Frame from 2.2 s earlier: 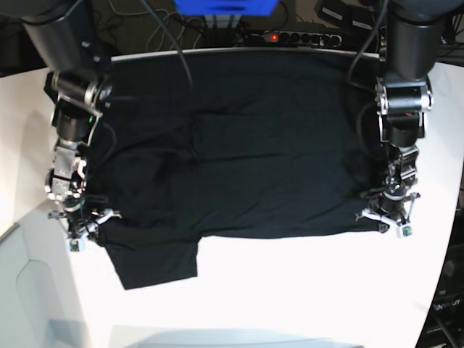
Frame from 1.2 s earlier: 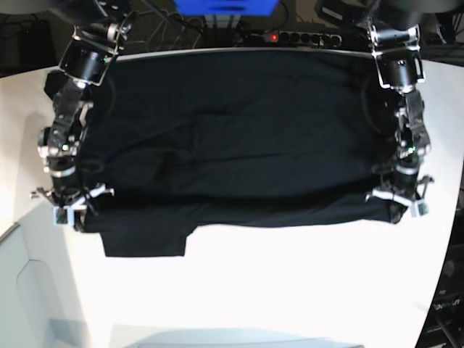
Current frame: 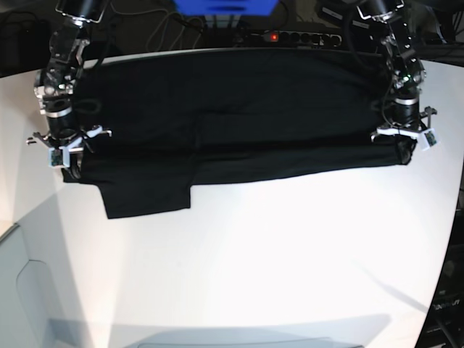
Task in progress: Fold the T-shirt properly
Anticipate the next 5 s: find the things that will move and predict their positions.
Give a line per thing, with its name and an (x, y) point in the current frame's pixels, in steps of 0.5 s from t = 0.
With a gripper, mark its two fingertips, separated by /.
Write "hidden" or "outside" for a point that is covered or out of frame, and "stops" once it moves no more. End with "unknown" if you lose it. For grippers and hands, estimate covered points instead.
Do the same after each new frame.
robot's left gripper: (404, 160)/(403, 160) (402, 159)/(401, 159) (417, 136)/(397, 145) (424, 158)/(410, 164) (413, 160)/(399, 165) (408, 153)/(396, 157) (407, 157)/(398, 160) (403, 160)/(403, 160) (409, 160)/(409, 160) stops
robot's right gripper: (80, 177)/(78, 177) (70, 170)/(49, 170) (82, 175)/(60, 177) (87, 176)/(65, 178) (87, 177)/(65, 178) (86, 179)/(65, 181) (86, 179)/(64, 181) (81, 203)/(58, 205) (98, 230)/(76, 234) (112, 217)/(91, 221) (124, 218)/(103, 222)

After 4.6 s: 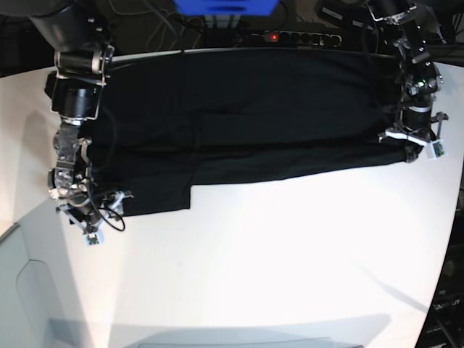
black T-shirt: (225, 122) (225, 122) (224, 123) (227, 119) (228, 115) (226, 110) stops
robot's left gripper: (409, 160)/(409, 160) (409, 160)/(409, 160) (409, 160)/(409, 160) (412, 166)/(411, 167) (419, 157)/(418, 158) (417, 150)/(416, 150) (418, 151)/(417, 151) (428, 146)/(427, 146) (426, 141)/(425, 142) stops
robot's right gripper: (118, 217)/(97, 221) (123, 219)/(102, 222) (114, 218)/(112, 218) (91, 218)/(89, 219) (74, 155)/(71, 155) (54, 117)/(52, 117) (54, 120)/(52, 120) (101, 109)/(98, 110) (109, 95)/(107, 96) (101, 111)/(81, 115) (117, 113)/(98, 116)

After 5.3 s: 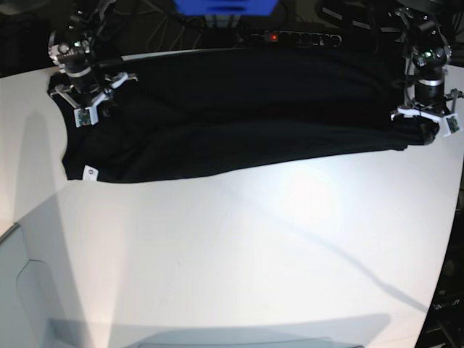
robot's left gripper: (426, 141)/(425, 142) (426, 141)/(425, 141) (422, 135)/(421, 135) (431, 127)/(431, 128) (424, 113)/(423, 113) (420, 106)/(419, 107) (414, 96)/(413, 96) stops
robot's right gripper: (109, 114)/(104, 115) (93, 112)/(92, 113) (86, 94)/(85, 94) (76, 97)/(74, 97) (76, 96)/(74, 96) (76, 106)/(74, 106) (77, 113)/(75, 114) (68, 105)/(53, 108) (89, 87)/(71, 91) (88, 72)/(69, 76) (96, 74)/(77, 79)

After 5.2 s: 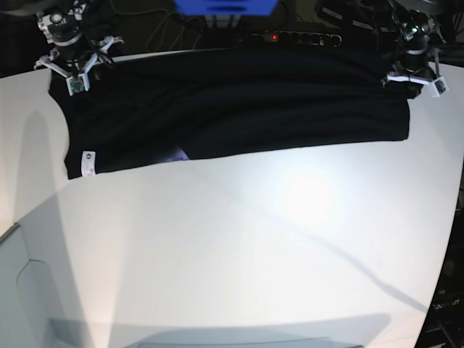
robot's left gripper: (413, 96)/(412, 97) (413, 96)/(412, 97) (412, 96)/(412, 96) (413, 99)/(412, 99) (413, 99)/(412, 99) (413, 98)/(412, 99) (413, 98)/(412, 98) (414, 96)/(413, 97) (410, 91)/(410, 92) (405, 88)/(405, 89) (415, 77)/(392, 91)
robot's right gripper: (100, 77)/(81, 83) (94, 91)/(93, 91) (77, 97)/(76, 98) (85, 77)/(66, 82) (95, 66)/(75, 72) (99, 65)/(80, 72) (88, 79)/(86, 80) (78, 97)/(76, 98) (79, 115)/(77, 115) (75, 105)/(68, 107) (61, 119)/(44, 121)

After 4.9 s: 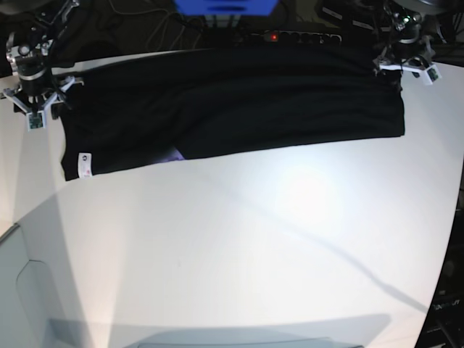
black T-shirt: (225, 102) (224, 104) (224, 106) (223, 108) (223, 108) (224, 109) (225, 114) stops
robot's left gripper: (414, 78)/(394, 90) (415, 75)/(392, 89) (407, 81)/(397, 87) (407, 84)/(396, 91) (411, 81)/(392, 93) (402, 88)/(398, 90) (407, 99)/(406, 99) (410, 107)/(409, 107) (419, 93)/(397, 105) (406, 96)/(379, 105) (405, 91)/(379, 101)
robot's right gripper: (57, 117)/(40, 120) (100, 115)/(83, 119) (107, 113)/(91, 116) (107, 113)/(91, 116) (107, 113)/(91, 116) (107, 113)/(91, 116) (107, 115)/(91, 118) stops

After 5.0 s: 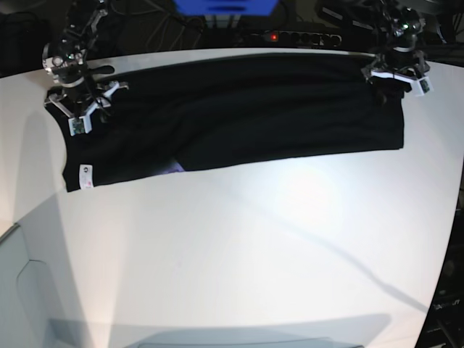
black T-shirt: (225, 115) (225, 115) (227, 117) (213, 118) (194, 119) (184, 120) (181, 120) stops
robot's left gripper: (405, 91)/(379, 101) (395, 96)/(388, 99) (399, 108)/(396, 109) (319, 118)/(315, 118) (253, 111)/(249, 109) (229, 115)/(226, 113) (215, 112)/(212, 110) (208, 114)/(205, 113) (223, 130)/(199, 116) (288, 123)/(264, 115) (253, 93)/(232, 82)

